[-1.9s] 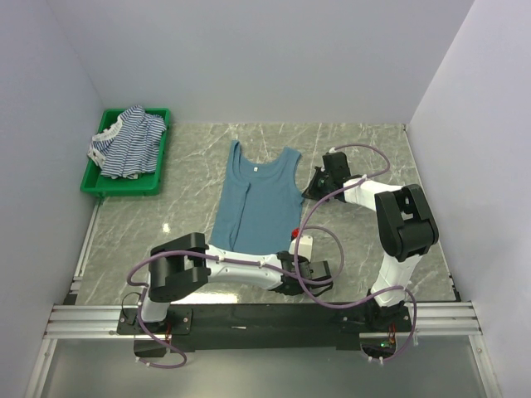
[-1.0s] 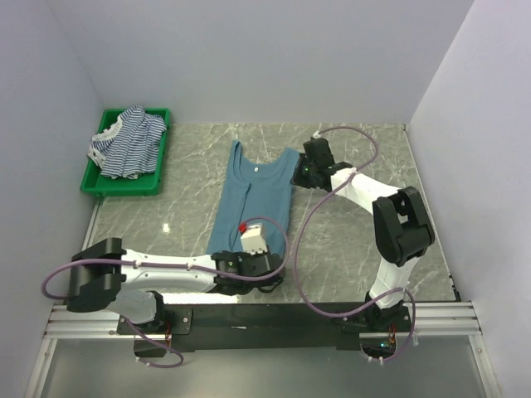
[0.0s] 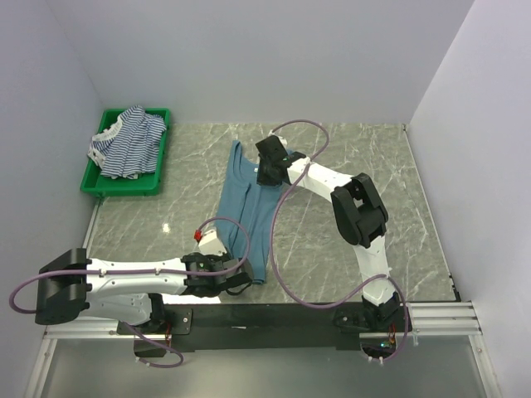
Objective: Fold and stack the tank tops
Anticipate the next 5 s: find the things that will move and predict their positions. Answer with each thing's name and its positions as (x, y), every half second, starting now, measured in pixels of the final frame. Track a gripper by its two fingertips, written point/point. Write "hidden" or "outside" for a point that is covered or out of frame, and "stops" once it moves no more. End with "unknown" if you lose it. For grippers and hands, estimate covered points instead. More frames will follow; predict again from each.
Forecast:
robot's left gripper: (236, 273)/(236, 273) (233, 275)/(236, 273) (231, 255)/(238, 252) (259, 249)/(261, 249) (261, 253)/(263, 253) (258, 257)/(260, 257) stops
robot's right gripper: (261, 183)/(261, 183) (257, 183)/(263, 183) (271, 164)/(278, 165) (307, 149)/(314, 152) (297, 152)/(304, 156) (296, 151)/(300, 153) (294, 152)/(303, 156) (297, 160)/(297, 160) (295, 147)/(295, 147) (288, 152)/(293, 155) (280, 150)/(289, 155)

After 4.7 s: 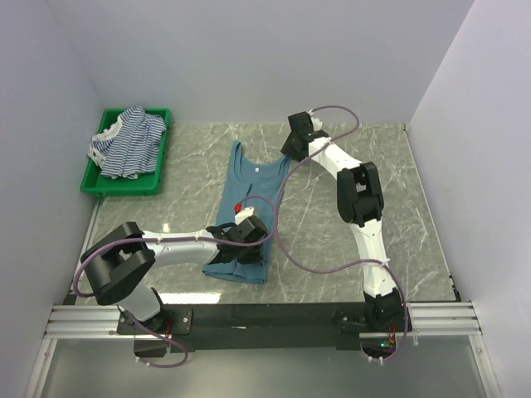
robot's left gripper: (261, 258)/(262, 258) (261, 259)/(261, 258) (260, 259)/(261, 259) (260, 259)/(261, 259) (264, 254)/(267, 254) (257, 224)/(262, 222) (202, 250)/(215, 240) (191, 270)/(205, 259) (196, 277)/(206, 267) (202, 271)/(208, 265) (213, 275)/(213, 275)
robot's right gripper: (284, 153)/(292, 158) (279, 153)/(288, 158) (276, 146)/(285, 152) (271, 144)/(281, 151) (271, 143)/(280, 150) (280, 128)/(292, 138) (266, 198)/(282, 203) (266, 272)/(282, 276) (259, 277)/(272, 283) (257, 277)/(262, 280) (272, 282)/(272, 282)

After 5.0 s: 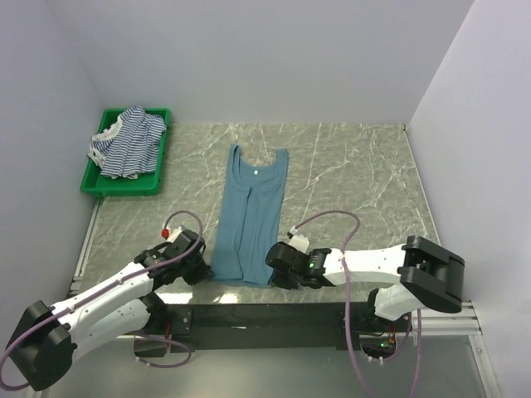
teal tank top: (250, 218) (251, 212) (252, 206) (252, 201) (251, 200) (251, 200) (251, 200) (252, 200) (252, 204) (251, 220) (251, 220)
robot's left gripper: (212, 274)/(212, 274) (220, 266)/(220, 266) (224, 225)/(224, 225) (224, 197)/(225, 197) (215, 189)/(224, 181) (214, 237)/(226, 227) (215, 240)/(225, 231) (220, 238)/(227, 231) (228, 240)/(228, 240) (227, 264)/(227, 264) (225, 226)/(225, 226)
robot's right gripper: (270, 282)/(270, 282) (276, 278)/(276, 278) (278, 231)/(278, 231) (274, 194)/(275, 194) (275, 188)/(289, 192) (276, 219)/(289, 221) (276, 229)/(286, 232) (276, 229)/(283, 232) (282, 233)/(282, 233) (279, 265)/(279, 265) (278, 226)/(278, 226)

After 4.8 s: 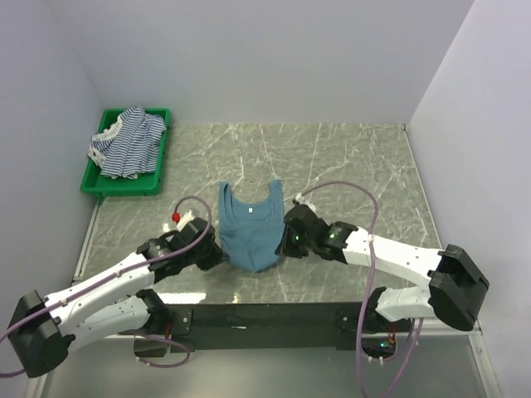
teal tank top: (251, 229) (251, 212) (251, 199) (253, 197) (260, 199) (266, 200) (317, 208) (371, 212) (389, 209) (408, 201) (409, 201)
robot's left gripper: (227, 256)/(227, 256) (220, 189)/(220, 189) (207, 173)/(223, 157) (211, 224)/(229, 209) (209, 225)/(225, 211) (210, 226)/(226, 214) (213, 231)/(229, 221) (216, 233)/(232, 225) (216, 233)/(232, 225) (216, 231)/(232, 223) (213, 221)/(230, 212)
robot's right gripper: (277, 252)/(277, 252) (275, 182)/(275, 182) (281, 173)/(296, 179) (274, 193)/(292, 197) (267, 200)/(281, 203) (284, 205)/(284, 205) (350, 220)/(350, 220) (398, 218)/(398, 218) (421, 226)/(421, 226) (430, 197)/(439, 200) (406, 196)/(425, 205)

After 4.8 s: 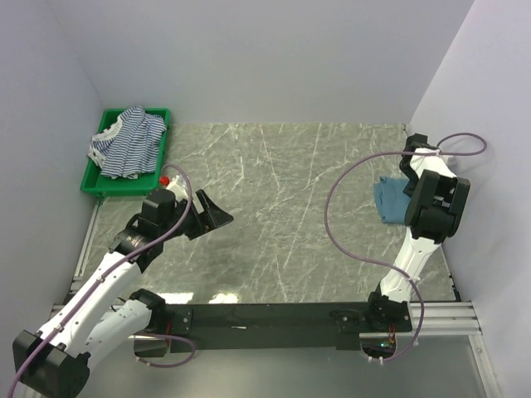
blue and white striped tank top: (132, 143) (132, 143) (132, 143) (133, 143) (137, 138) (153, 117) (220, 149) (266, 204) (269, 207) (271, 207) (277, 208)
robot's left gripper: (215, 226)/(232, 218) (188, 191)/(207, 174) (123, 154)/(137, 135) (129, 171)/(139, 162) (132, 155)/(132, 155) (131, 71)/(131, 71) (232, 60)/(232, 60) (248, 228)/(259, 222) (222, 219)/(236, 209) (222, 227)/(234, 221) (231, 225)/(243, 221)
robot's right gripper: (421, 202)/(439, 209) (330, 185)/(353, 191) (278, 205)/(300, 205) (275, 212)/(296, 211) (276, 212)/(296, 211) (275, 202)/(297, 202) (299, 174)/(322, 178) (302, 224)/(323, 228) (294, 243)/(310, 246) (305, 245)/(306, 246) (328, 233)/(328, 233)

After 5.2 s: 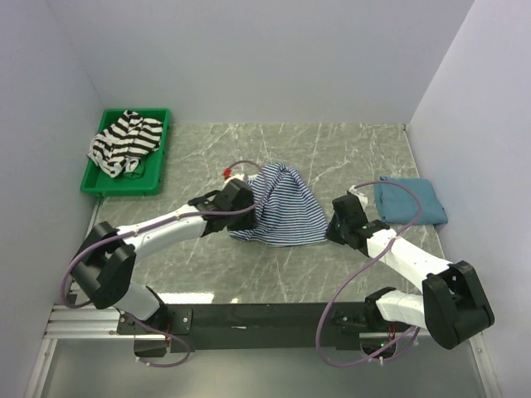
blue and white striped tank top: (280, 208) (280, 208) (280, 208) (280, 207) (266, 170) (263, 143) (263, 122) (263, 125) (265, 190) (265, 196) (265, 196)
robot's left gripper: (245, 225)/(257, 223) (241, 231)/(253, 232) (241, 232)/(252, 234) (243, 219)/(243, 219) (178, 124)/(178, 124) (169, 88)/(169, 88) (192, 21)/(192, 21) (189, 129)/(189, 129) (203, 235)/(206, 230) (186, 207)/(194, 197) (148, 147)/(155, 136)
robot's right gripper: (328, 234)/(328, 234) (328, 234)/(328, 234) (327, 234)/(327, 234) (330, 228)/(330, 228) (362, 133)/(362, 133) (385, 85)/(385, 85) (350, 44)/(350, 44) (341, 148)/(341, 148) (336, 234)/(340, 236) (289, 228)/(297, 230) (195, 253)/(202, 252)

